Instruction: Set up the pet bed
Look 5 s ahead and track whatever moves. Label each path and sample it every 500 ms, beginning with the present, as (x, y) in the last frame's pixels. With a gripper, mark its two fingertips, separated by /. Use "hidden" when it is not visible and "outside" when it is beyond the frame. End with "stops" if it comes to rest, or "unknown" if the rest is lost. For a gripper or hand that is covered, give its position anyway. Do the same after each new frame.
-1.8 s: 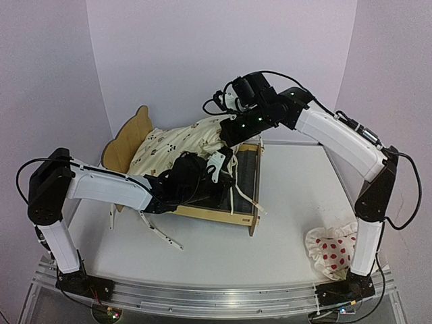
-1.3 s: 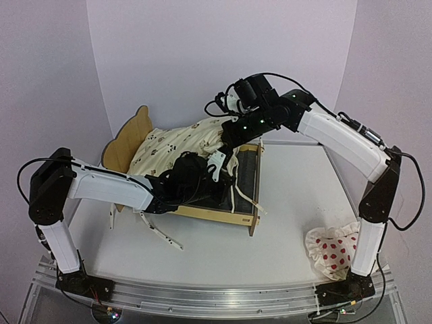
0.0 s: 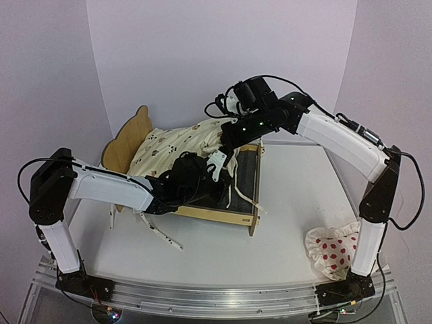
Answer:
robot's left gripper: (232, 176)/(232, 176) (230, 182)/(230, 182) (227, 191)/(227, 191) (232, 197)/(232, 197) (222, 202)/(223, 203) (234, 204)/(234, 205) (226, 206)/(226, 207) (217, 204)/(217, 204) (235, 207)/(236, 208) (223, 200)/(235, 209) (206, 209)/(224, 224)
robot's right gripper: (223, 140)/(223, 140) (224, 143)/(224, 143) (224, 144)/(224, 144) (226, 149)/(226, 149) (228, 155)/(228, 155) (231, 154)/(231, 154) stops

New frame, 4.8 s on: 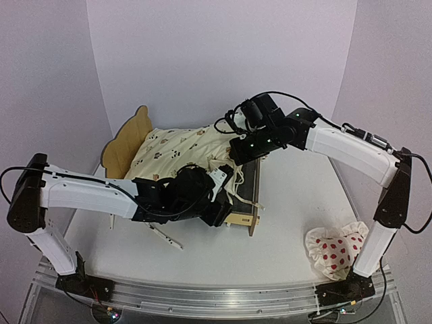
cream animal-print cushion with ties: (186, 165) (186, 165) (187, 165) (189, 166) (190, 166) (190, 165) (190, 165) (192, 168) stops
robot's left gripper: (215, 197)/(232, 210) (203, 229)/(220, 246) (217, 227)/(236, 240) (218, 221)/(235, 230) (223, 220)/(237, 226) (229, 219)/(229, 219) (223, 232)/(223, 232) (222, 242)/(223, 242) (220, 242)/(221, 243) stops
robot's right gripper: (232, 156)/(232, 156) (232, 155)/(232, 155) (232, 157)/(232, 157) (236, 163)/(236, 163) (235, 164)/(235, 164) (235, 165)/(235, 165) (235, 165)/(235, 165) (233, 181)/(244, 178) (262, 186)/(278, 183) (259, 200)/(272, 199) (260, 207)/(268, 207)

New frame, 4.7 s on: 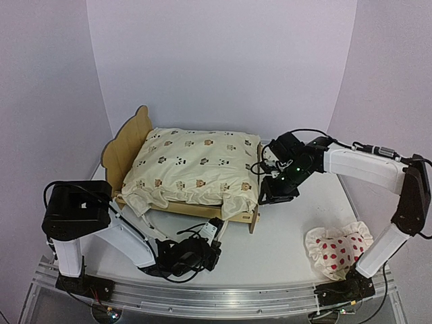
cream animal-print cushion with ties: (195, 169) (195, 169) (195, 169) (195, 169) (194, 170) (193, 173) (191, 178) (189, 182) (189, 181) (195, 169) (196, 168)
wooden pet bed frame: (182, 173) (182, 173) (182, 173) (182, 173) (182, 175) (181, 178) (178, 181) (176, 186) (177, 184) (182, 173) (183, 171)
robot's left gripper: (219, 244)/(219, 244) (219, 244)/(219, 244) (219, 246)/(219, 246) (230, 258)/(231, 258) (230, 269)/(230, 270) (225, 274)/(226, 274) (222, 256)/(222, 257) (212, 258)/(212, 258) (201, 259)/(201, 259) (213, 227)/(213, 227) (221, 251)/(221, 251)
robot's right gripper: (260, 203)/(269, 202) (259, 208)/(267, 207) (261, 207)/(262, 207) (260, 233)/(261, 233) (257, 262)/(257, 262) (236, 260)/(236, 260) (227, 228)/(228, 228) (224, 259)/(224, 259) (232, 257)/(233, 257) (246, 229)/(246, 229) (252, 256)/(252, 256)

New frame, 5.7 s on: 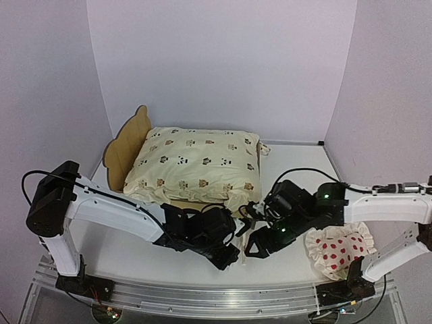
robot's left gripper: (235, 259)/(235, 259) (250, 259)/(251, 260) (254, 261)/(268, 268) (243, 252)/(258, 259) (238, 257)/(248, 264) (243, 255)/(244, 256) (229, 254)/(230, 254) (231, 253)/(231, 253) (234, 248)/(235, 248) stops
robot's right gripper: (246, 254)/(262, 247) (267, 247)/(281, 241) (269, 243)/(283, 238) (270, 237)/(283, 232) (269, 234)/(282, 229) (270, 233)/(282, 229) (255, 230)/(265, 229) (242, 229)/(251, 229) (241, 226)/(249, 228) stops

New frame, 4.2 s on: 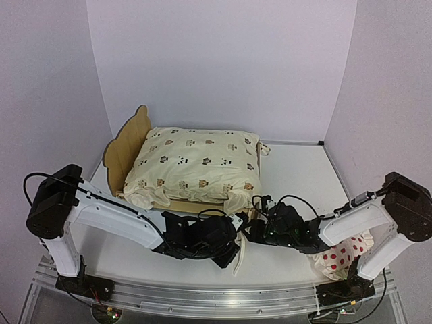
robot's left gripper: (234, 249)/(234, 249) (234, 250)/(234, 250) (234, 250)/(235, 251) (236, 234)/(236, 234) (239, 229)/(239, 229) (244, 223)/(244, 223) (246, 225)/(246, 225) stops
robot's right gripper: (242, 228)/(250, 230) (242, 227)/(248, 229) (246, 227)/(246, 227) (248, 225)/(248, 225) (246, 227)/(246, 227) (244, 233)/(247, 233) (262, 224)/(269, 222) (271, 226)/(272, 225) (256, 228)/(257, 227) (251, 227)/(255, 225) (249, 228)/(253, 226)

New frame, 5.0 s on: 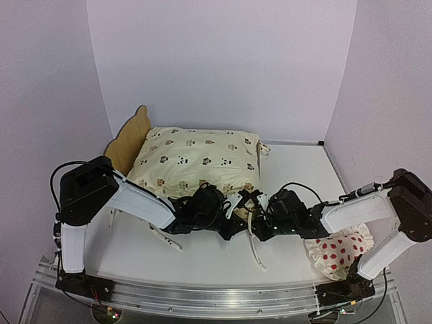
robot's left gripper: (247, 226)/(247, 226) (247, 226)/(247, 226) (247, 226)/(247, 226) (240, 220)/(248, 227) (235, 232)/(248, 242) (240, 240)/(254, 248) (251, 243)/(262, 250) (256, 245)/(264, 249) (261, 248)/(263, 249) (260, 248)/(260, 248) (246, 242)/(246, 242)
robot's right gripper: (248, 227)/(253, 225) (247, 228)/(251, 226) (247, 226)/(247, 226) (250, 224)/(250, 224) (254, 223)/(254, 223) (255, 223)/(255, 223) (256, 220)/(256, 220) (259, 220)/(259, 220) (261, 220)/(261, 220) (263, 219)/(263, 219) (265, 214)/(265, 214)

